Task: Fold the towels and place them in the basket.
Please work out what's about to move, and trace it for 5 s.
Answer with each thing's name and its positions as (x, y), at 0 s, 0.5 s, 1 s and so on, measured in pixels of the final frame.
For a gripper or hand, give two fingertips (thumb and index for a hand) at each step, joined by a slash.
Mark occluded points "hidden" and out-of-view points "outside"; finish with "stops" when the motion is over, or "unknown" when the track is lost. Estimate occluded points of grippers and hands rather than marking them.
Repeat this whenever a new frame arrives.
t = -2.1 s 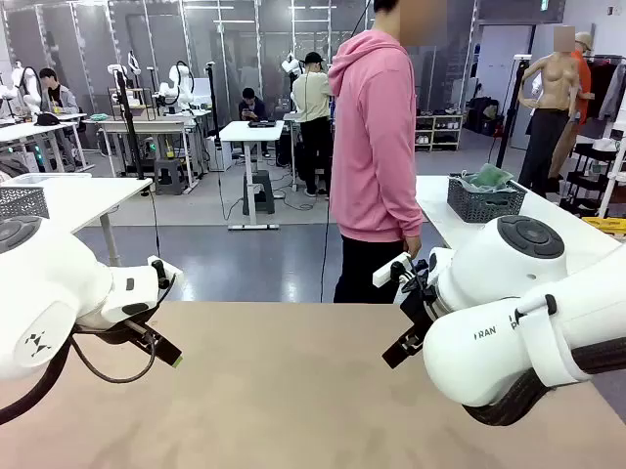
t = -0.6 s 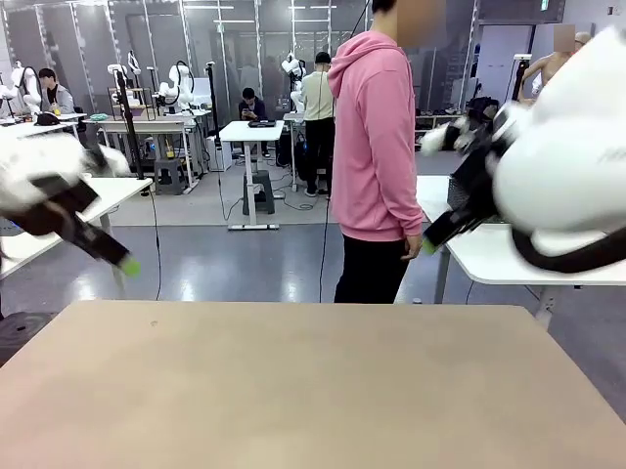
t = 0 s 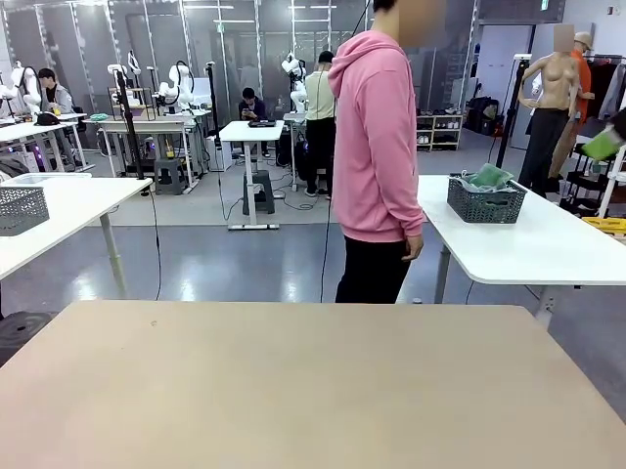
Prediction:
green towel with loop: (488, 181) (488, 181) (488, 181) (487, 175) (484, 153) (483, 141) (469, 162) (454, 182) stops
dark perforated basket: (486, 199) (486, 199) (486, 199) (483, 194) (486, 164) (494, 138) (500, 127) (494, 150) (484, 204) (512, 227) (564, 235)
gray towel: (482, 190) (482, 190) (482, 190) (480, 185) (480, 161) (473, 166) (464, 183) (460, 188) hidden (460, 188) (460, 188)
hand on the left: (422, 249)/(413, 259) (436, 241)/(429, 251) (497, 200)/(500, 209) (498, 186)/(503, 195) (501, 155)/(506, 162) (506, 132)/(511, 138) (511, 121)/(517, 129) (504, 140)/(510, 149) (483, 193)/(490, 203) (430, 242)/(431, 254) (381, 261)/(375, 271)
hand on the right: outside outside outside outside outside outside outside (467, 131)/(476, 134) (464, 173)/(473, 174) (488, 195)/(500, 196) (534, 204)/(547, 202)
robot's right gripper: outside/(585, 154) outside outside stops

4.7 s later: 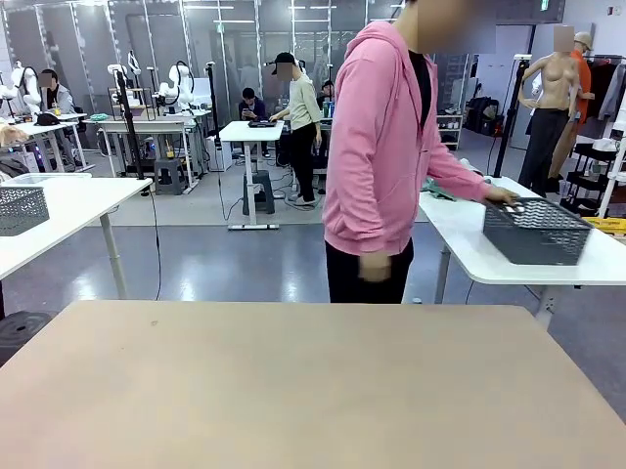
green towel with loop: (454, 182) (454, 182) (454, 182) (457, 182) (469, 185) (379, 211) (310, 238) (305, 254) (314, 261) (283, 276) (275, 384)
dark perforated basket: (537, 231) (582, 237) stops
hand on the left: (386, 270)/(380, 280) (378, 255)/(371, 265) (398, 266)/(385, 275) (411, 258)/(401, 268) (389, 242)/(387, 251) (338, 200)/(340, 210) (303, 188)/(304, 197) (300, 196)/(301, 206) (290, 204)/(291, 213) (205, 188)/(201, 200) (209, 306)/(205, 318)
hand on the right: (507, 200)/(519, 199) (553, 207)/(565, 203) (479, 192)/(489, 190) (451, 182)/(456, 178) (454, 160)/(465, 155) (383, 166)/(388, 158) (313, 184)/(310, 192) (314, 200)/(311, 217) (344, 235)/(339, 251) (366, 204)/(371, 218) (351, 323)/(358, 334)

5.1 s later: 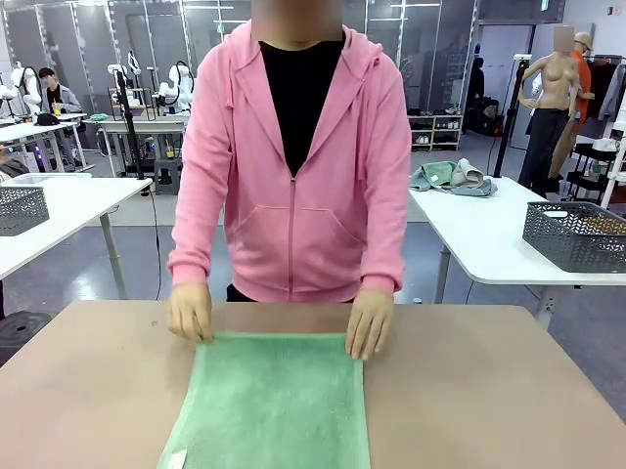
green towel with loop: (273, 405) (279, 397) (281, 392) stops
gray towel: (460, 188) (460, 188) (460, 188) (460, 188) (460, 188) (460, 188) hidden hidden hidden hidden (457, 168)
hand on the left: (210, 330)/(206, 341) (216, 325)/(217, 337) (225, 313)/(222, 324) (296, 271)/(295, 282) (361, 245)/(361, 255) (395, 245)/(393, 254) outside outside outside (494, 120)/(500, 127) (468, 131)/(466, 141)
hand on the right: (348, 347)/(355, 358) (348, 338)/(355, 348) (373, 305)/(386, 316) (367, 268)/(378, 278) (363, 245)/(373, 255) outside outside outside outside (426, 175)/(434, 181) (435, 170)/(440, 177)
robot's left gripper: outside outside outside outside outside outside/(10, 149) (53, 320)/(86, 262) (59, 340)/(87, 286) (62, 344)/(91, 290) (115, 403)/(138, 351) (155, 428)/(172, 379)
robot's right gripper: outside outside outside outside outside (524, 152)/(511, 198) (428, 284)/(438, 342) (426, 300)/(436, 356) (423, 303)/(433, 360) (395, 357)/(402, 411) (376, 383)/(380, 434)

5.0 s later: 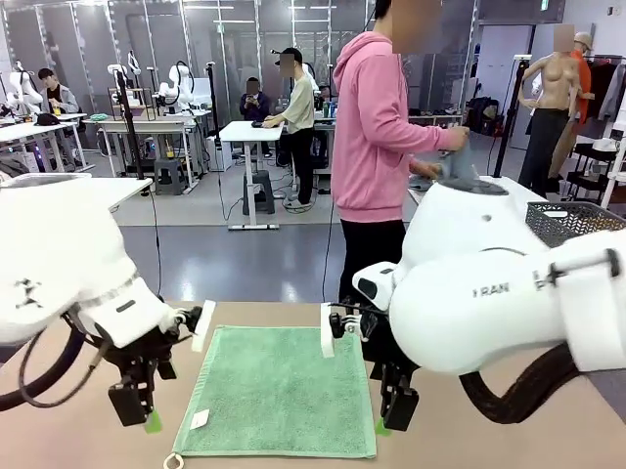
gray towel: (457, 168) (441, 184) (433, 204) (457, 194) (462, 183) (484, 170) (497, 184) (470, 208) hidden hidden hidden
hand on the left: (468, 131)/(466, 141) (463, 140)/(461, 150) (461, 183)/(457, 194) (494, 147)/(495, 156) (499, 120)/(501, 127) (512, 110)/(516, 117) (502, 147)/(504, 157) (457, 193)/(453, 204) outside outside outside
hand on the right: (435, 170)/(440, 177) (433, 163)/(439, 168) outside (475, 130)/(485, 125) outside outside (457, 145)/(465, 148) outside outside outside outside
robot's left gripper: (155, 428)/(172, 379) (165, 452)/(181, 405) outside/(177, 430) outside/(178, 430) outside/(178, 432) outside/(184, 427) outside/(186, 436) (179, 462)/(186, 438) (185, 452)/(186, 447) (189, 438)/(190, 433) (187, 378)/(188, 374)
robot's right gripper: (376, 383)/(380, 434) (375, 394)/(377, 444) (373, 404)/(375, 453) (375, 418)/(378, 467) (376, 422)/outside (375, 429)/outside (371, 434)/outside (371, 437)/(374, 466) (371, 448)/(372, 454) (366, 434)/(367, 439) (364, 370)/(365, 376)

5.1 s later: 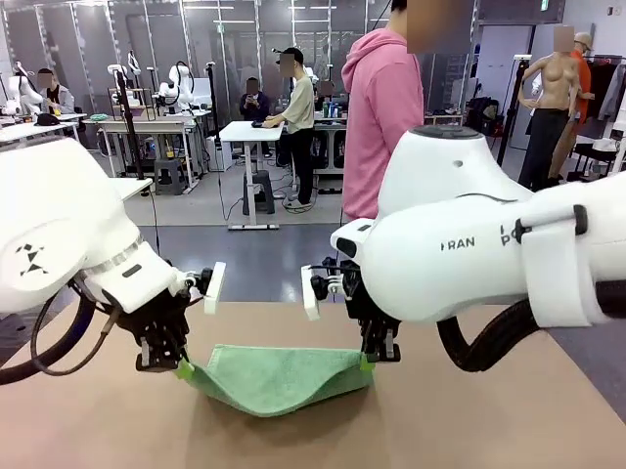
green towel with loop: (280, 379) (281, 379) (284, 377) (284, 374) stops
hand on the left: outside outside outside outside outside outside outside (479, 231)/(474, 240) (510, 250)/(505, 262) (503, 251)/(500, 263) (415, 261)/(403, 271)
robot's left gripper: (188, 371)/(189, 366) (191, 366)/(192, 362) (208, 333)/(209, 330) (223, 320)/(223, 318) (222, 328)/(222, 326) (220, 334)/(220, 332) (220, 335)/(220, 333) (220, 341)/(219, 331) (219, 338)/(215, 317) (216, 334)/(211, 309) (216, 336)/(211, 310)
robot's right gripper: (365, 362)/(366, 367) (363, 362)/(363, 368) (364, 345)/(365, 350) (361, 337)/(361, 340) (359, 338)/(358, 341) (364, 339)/(363, 341) (367, 344)/(366, 346) (364, 335)/(362, 343) (363, 320)/(360, 337) (363, 310)/(357, 334) (362, 310)/(356, 334)

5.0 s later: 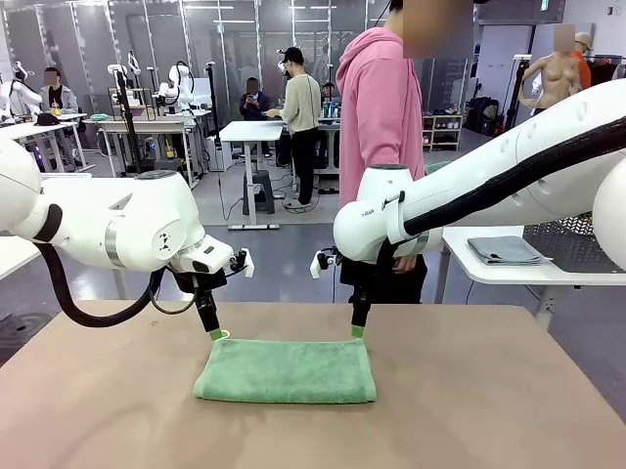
green towel with loop: (286, 371) (286, 371) (286, 371) (286, 371) (286, 371) (286, 371) (286, 371) (286, 371) (291, 371) (305, 372) (319, 372)
green towel: (440, 175) (441, 175) (441, 175) (447, 167) (460, 147) (460, 159) (437, 191) (432, 198) (435, 193) hidden hidden
hand on the left: (415, 261)/(403, 271) outside outside outside outside outside (453, 167)/(456, 178) (464, 173)/(468, 181) outside outside (487, 158)/(492, 164)
hand on the right: outside outside (430, 167)/(436, 165) (437, 153)/(443, 150) (451, 116)/(456, 111) (451, 123)/(459, 121) (436, 158)/(444, 152) (431, 165)/(438, 164) (429, 170)/(435, 169) (440, 159)/(448, 160) (452, 149)/(460, 150)
robot's left gripper: (216, 336)/(211, 310) (193, 311)/(183, 285) (136, 273)/(124, 245) (46, 239)/(33, 211) (17, 239)/outside (23, 243)/(6, 215) stops
robot's right gripper: (362, 310)/(356, 334) (370, 311)/(348, 332) (384, 331)/(348, 344) (385, 349)/(346, 356) (386, 359)/(346, 362) (385, 360)/(345, 364) (385, 367)/(347, 368) (369, 373)/(356, 372) (367, 369)/(353, 368) (359, 369)/(356, 368) (380, 365)/(377, 365)

